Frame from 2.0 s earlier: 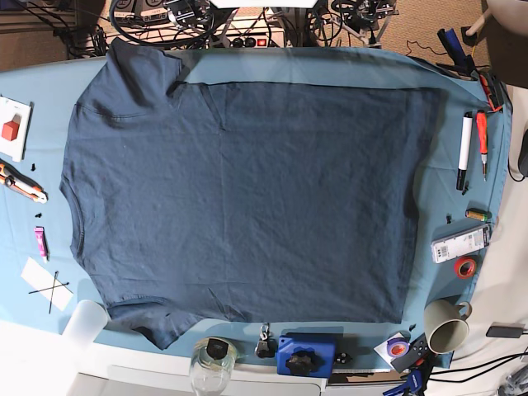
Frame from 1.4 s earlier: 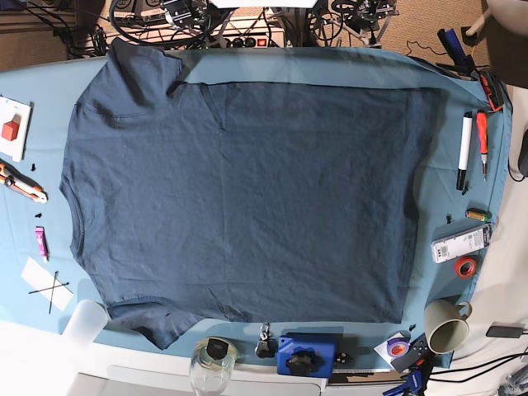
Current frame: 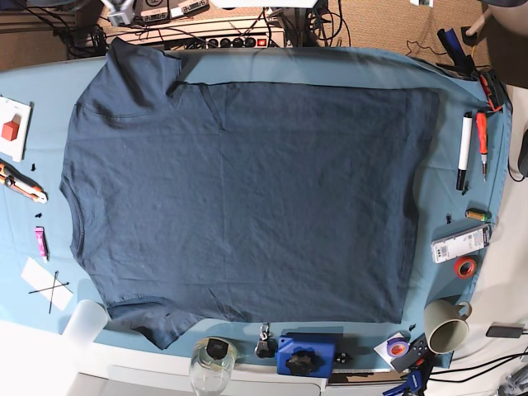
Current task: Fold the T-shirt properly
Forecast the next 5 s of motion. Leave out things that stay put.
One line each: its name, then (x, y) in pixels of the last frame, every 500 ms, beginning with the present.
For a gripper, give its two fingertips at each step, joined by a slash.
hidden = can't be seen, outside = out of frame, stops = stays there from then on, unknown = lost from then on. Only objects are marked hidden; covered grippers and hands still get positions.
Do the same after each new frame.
robot's left gripper: outside (402, 38)/(402, 37) (404, 49)/(404, 49) (402, 52)/(401, 52) (402, 52)/(401, 52) (402, 65)/(402, 65) (430, 93)/(423, 95) (430, 108)/(422, 110) (438, 98)/(431, 101) (419, 104)/(414, 107) (445, 104)/(438, 108)
robot's right gripper: outside (91, 25)/(91, 25) (86, 35)/(64, 43) (77, 67)/(61, 67) (109, 70)/(96, 69) (133, 74)/(120, 72) (136, 71)/(123, 70) stops

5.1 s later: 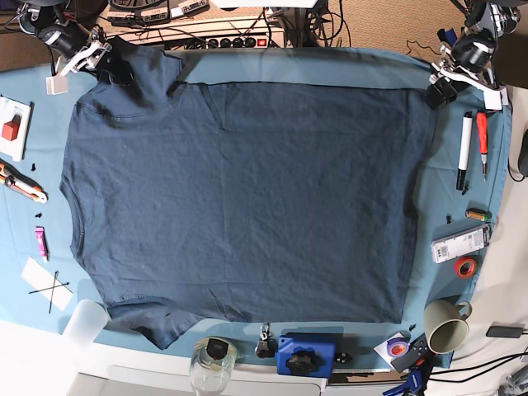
dark blue T-shirt: (238, 198) (238, 198) (238, 198) (238, 198) (238, 198) (238, 198) (238, 198) (238, 198) (238, 198) (237, 189) (236, 170)
robot's left gripper: (443, 106)/(435, 110) (449, 107)/(440, 111) (438, 107)/(430, 111) (440, 108)/(432, 112) (437, 111)/(426, 112) (449, 110)/(425, 116) (427, 105)/(410, 110) (420, 113)/(412, 116) (419, 115)/(413, 117) (411, 109)/(411, 109) (418, 74)/(417, 74)
robot's right gripper: (138, 68)/(125, 67) (138, 68)/(125, 67) (138, 67)/(126, 67) (139, 67)/(126, 67) (139, 67)/(126, 67) (139, 67)/(126, 67) (139, 67)/(126, 67) (138, 69)/(125, 68) (132, 72)/(128, 72) (124, 59)/(124, 59) (116, 32)/(115, 32)

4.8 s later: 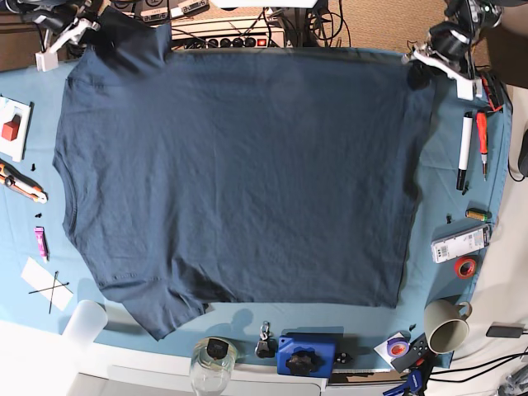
dark blue T-shirt: (236, 175) (237, 163) (237, 159) (236, 170) (235, 180) (234, 192) (233, 201) (232, 208) stops
robot's left gripper: (417, 92)/(416, 92) (423, 63)/(422, 63) (435, 71)/(434, 71) (419, 98)/(418, 99) (434, 123)/(433, 123) (426, 170)/(425, 170) (412, 192)/(411, 192) (411, 202)/(409, 203) (405, 211)/(404, 211) (406, 222)/(405, 222) (407, 229)/(385, 226)
robot's right gripper: (115, 42)/(115, 42) (101, 33)/(101, 33) (101, 46)/(100, 46) (91, 62)/(90, 62) (87, 96)/(87, 96) (95, 128)/(94, 128) (101, 156)/(100, 156) (100, 191)/(99, 191) (117, 198)/(117, 198) (114, 203)/(113, 203) (113, 208)/(103, 205)

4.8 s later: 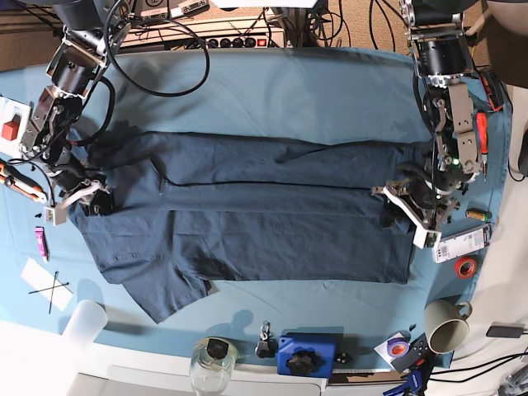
dark blue T-shirt: (233, 210) (233, 210) (233, 210) (233, 210) (233, 210) (233, 210) (233, 210) (233, 210) (233, 208) (234, 201) (237, 185)
robot's left gripper: (403, 231)/(383, 228) (424, 238)/(403, 238) (420, 198)/(400, 194) (415, 141)/(392, 132) (411, 142)/(387, 134) (424, 156)/(399, 149) (432, 166)/(412, 168) (413, 177)/(398, 182) (393, 165)/(391, 166) (397, 151)/(395, 151) (414, 127)/(412, 127)
robot's right gripper: (115, 206)/(105, 203) (91, 219)/(82, 216) (72, 192)/(63, 188) (69, 151)/(60, 148) (86, 135)/(77, 130) (94, 141)/(85, 136) (94, 141)/(86, 136) (97, 141)/(89, 137) (97, 142)/(96, 141) (87, 134)/(86, 133) (70, 134)/(69, 134)

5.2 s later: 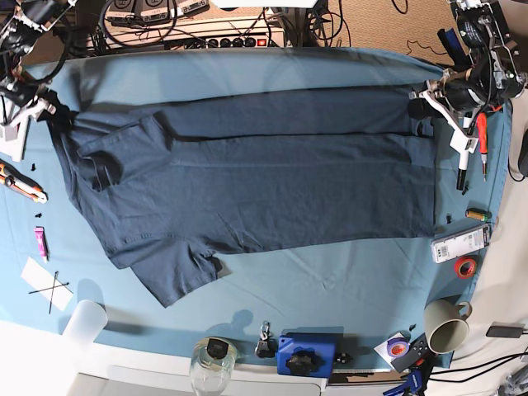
dark blue T-shirt: (238, 179) (234, 157) (233, 149) (234, 147) (234, 147) (234, 147) (235, 146) (236, 145) (236, 144) (237, 141) (238, 140)
robot's left gripper: (414, 117)/(413, 117) (423, 105)/(422, 105) (426, 103)/(414, 102) (455, 141)/(438, 138) (442, 160)/(423, 155) (407, 162)/(388, 155) stops
robot's right gripper: (73, 121)/(72, 120) (58, 97)/(57, 97) (57, 99)/(54, 96) (16, 128)/(13, 125) (46, 175)/(38, 172) (76, 225)/(61, 225) (113, 205)/(99, 203) (119, 181)/(119, 181) (105, 171)/(104, 171) (102, 142)/(101, 143) (99, 152)/(92, 155)

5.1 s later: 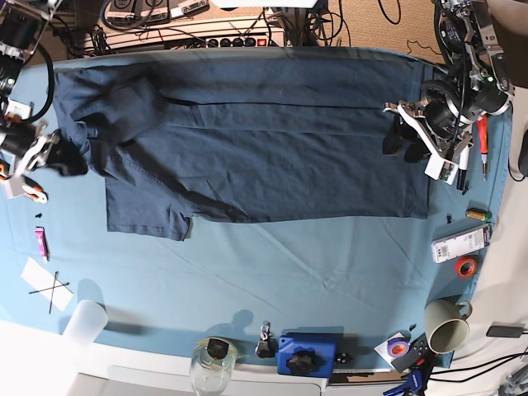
dark blue T-shirt: (238, 140) (238, 140) (238, 140) (238, 140) (238, 140) (238, 140) (238, 141) (236, 140) (236, 130) (237, 115) (237, 106)
robot's left gripper: (405, 162)/(385, 155) (404, 162)/(385, 155) (404, 162)/(385, 155) (422, 201)/(401, 194) (432, 215)/(415, 214) (421, 207)/(412, 208) (404, 200)/(403, 200) (417, 201)/(416, 201) (423, 181)/(423, 181) (423, 156)/(422, 156) (422, 142)/(422, 142)
robot's right gripper: (92, 160)/(85, 162) (96, 190)/(87, 189) (135, 211)/(125, 209) (145, 212)/(136, 210) (145, 210)/(136, 209) (141, 207)/(140, 207) (132, 231)/(131, 231) (133, 222)/(132, 222) (105, 193)/(104, 193) (90, 155)/(89, 156) (98, 111)/(97, 111)

